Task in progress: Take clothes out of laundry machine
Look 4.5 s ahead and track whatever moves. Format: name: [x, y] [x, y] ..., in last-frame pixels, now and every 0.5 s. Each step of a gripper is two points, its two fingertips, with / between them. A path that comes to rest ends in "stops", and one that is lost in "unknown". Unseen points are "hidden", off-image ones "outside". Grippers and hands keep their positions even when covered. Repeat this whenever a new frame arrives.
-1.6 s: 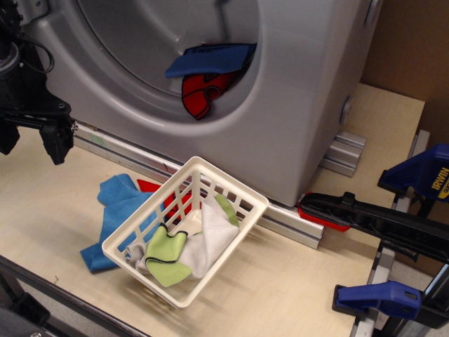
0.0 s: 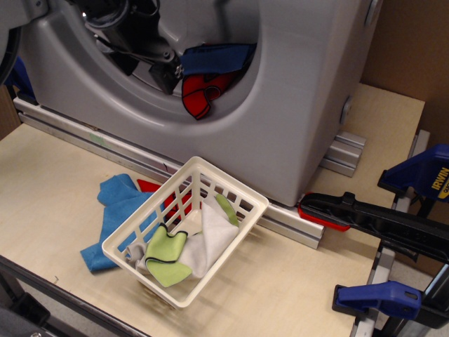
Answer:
blue cloth with dark trim: [212, 60] [212, 61] [210, 64] [206, 70] [204, 80] [202, 100] [190, 155] [192, 209] [188, 228] [189, 242]
red cloth with black trim: [207, 88] [207, 89] [207, 91] [204, 90] [199, 91] [186, 111] [168, 169] [174, 221] [177, 243] [185, 257]
black robot gripper: [128, 75]/[168, 93] [172, 67]/[207, 85] [199, 68]/[232, 86] [204, 79]/[223, 89] [207, 92]/[213, 95] [198, 110]/[204, 113] [184, 168]/[191, 171] [192, 221]/[199, 224] [171, 219]/[192, 232] [151, 184]/[195, 206]

